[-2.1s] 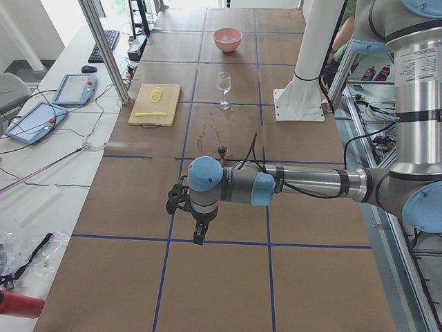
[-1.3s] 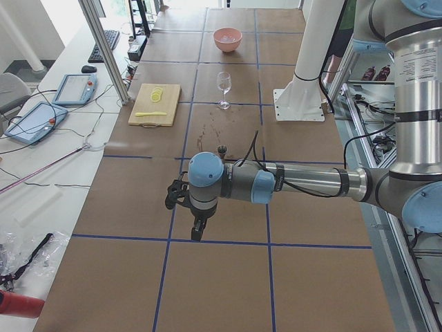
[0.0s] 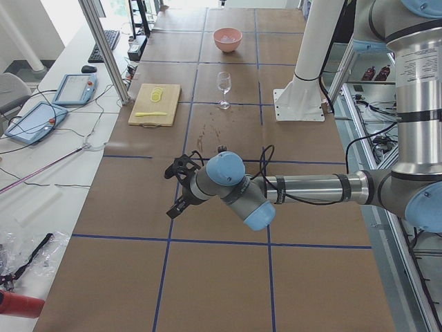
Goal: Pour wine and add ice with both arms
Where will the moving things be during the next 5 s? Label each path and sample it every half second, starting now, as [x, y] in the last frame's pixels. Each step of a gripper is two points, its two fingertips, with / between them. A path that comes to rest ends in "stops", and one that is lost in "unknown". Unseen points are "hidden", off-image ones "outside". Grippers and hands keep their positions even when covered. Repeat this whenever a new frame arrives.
robot's left gripper: [171, 211]/[189, 194] [172, 183]/[190, 167] [181, 152]/[193, 136] [196, 146]/[204, 130] [209, 146]/[215, 131] [217, 153]/[222, 138] [219, 159]/[223, 145] [220, 164]/[223, 150] [219, 163]/[221, 154] [218, 160]/[219, 156] [218, 159]/[219, 156]

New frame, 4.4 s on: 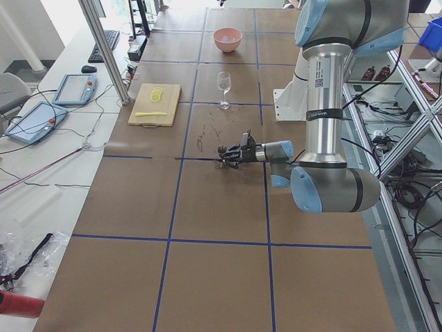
steel jigger: [222, 156] [221, 150] [221, 145] [221, 138] [218, 123] [215, 109] [215, 97] [215, 86] [215, 82] [215, 80] [216, 78]
robot's left gripper: [218, 160]/[219, 156] [218, 160]/[219, 156] [217, 155]/[218, 152] [217, 142]/[218, 140] [212, 128]/[214, 126] [211, 113]/[212, 111] [211, 97]/[213, 95] [212, 87]/[213, 86] [212, 84]/[214, 84] [212, 80]/[213, 81] [212, 79]/[213, 81]

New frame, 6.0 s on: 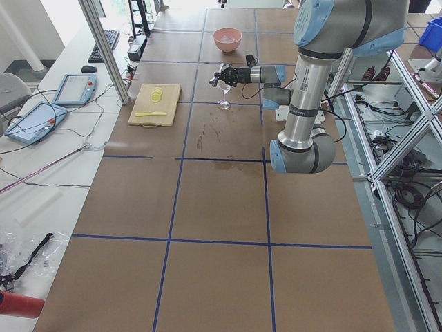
steel jigger: [218, 75] [219, 74] [221, 73] [221, 73] [221, 73] [222, 85] [224, 114] [226, 129] [226, 141] [224, 151] [223, 155]
robot's left gripper: [215, 76]/[216, 79] [215, 74]/[216, 78] [215, 74]/[216, 77] [216, 70]/[216, 73] [216, 69]/[217, 72] [218, 88]/[219, 89] [220, 115]/[222, 115] [221, 133]/[223, 132] [226, 144]/[227, 140] [221, 154]/[223, 151] [218, 159]/[220, 155]

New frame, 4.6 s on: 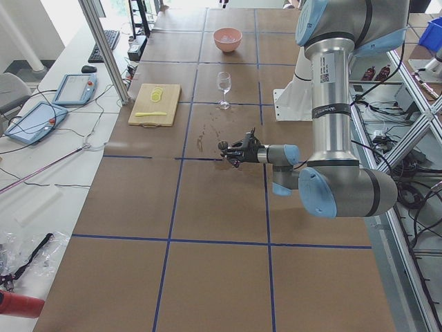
robot's left gripper: [221, 155]/[222, 151] [219, 159]/[220, 155] [219, 159]/[220, 156] [220, 159]/[221, 156] [221, 159]/[223, 156] [221, 159]/[223, 155] [221, 161]/[224, 154] [221, 163]/[226, 150] [219, 160]/[223, 145] [217, 152]/[222, 136] [206, 148]/[213, 134]

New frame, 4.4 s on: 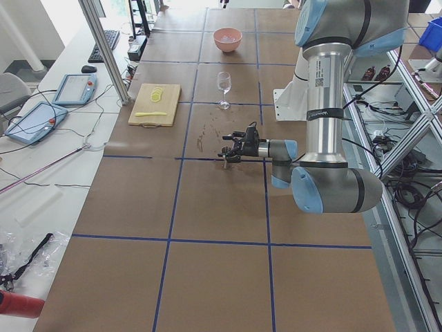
robot's left gripper: [218, 153]/[222, 138] [209, 148]/[216, 134] [184, 154]/[195, 142] [152, 171]/[166, 158] [138, 195]/[154, 179] [158, 233]/[166, 210] [193, 243]/[198, 218] [208, 238]/[212, 213] [205, 236]/[210, 211] [202, 234]/[208, 209] [201, 233]/[207, 208]
robot's right gripper: [226, 11]/[223, 7] [225, 12]/[223, 7] [225, 11]/[223, 7] [225, 11]/[222, 6] [225, 11]/[223, 7] [225, 12]/[223, 7] [225, 12]/[223, 7] [223, 11]/[221, 7] [223, 17]/[220, 13] [227, 23]/[225, 18] [228, 31]/[227, 26]

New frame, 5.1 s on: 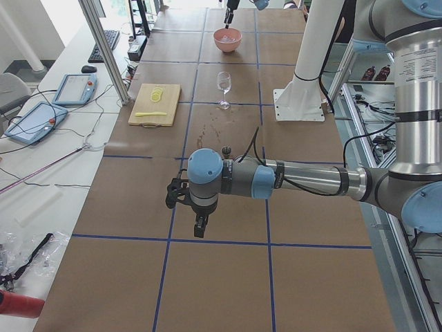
clear ice cube: [224, 39] [224, 39] [224, 39] [224, 38] [224, 37] [214, 35] [213, 46] [215, 58] [219, 66] [223, 72] [224, 74]
robot's right gripper: [228, 34]/[227, 29] [227, 40]/[226, 36] [226, 42]/[225, 39] [226, 42]/[226, 40] [225, 39]/[225, 37] [216, 37]/[216, 36] [210, 46]/[209, 44] [216, 60]/[216, 58] [221, 71]/[221, 69] [225, 75]/[225, 73] [226, 77]/[226, 70]

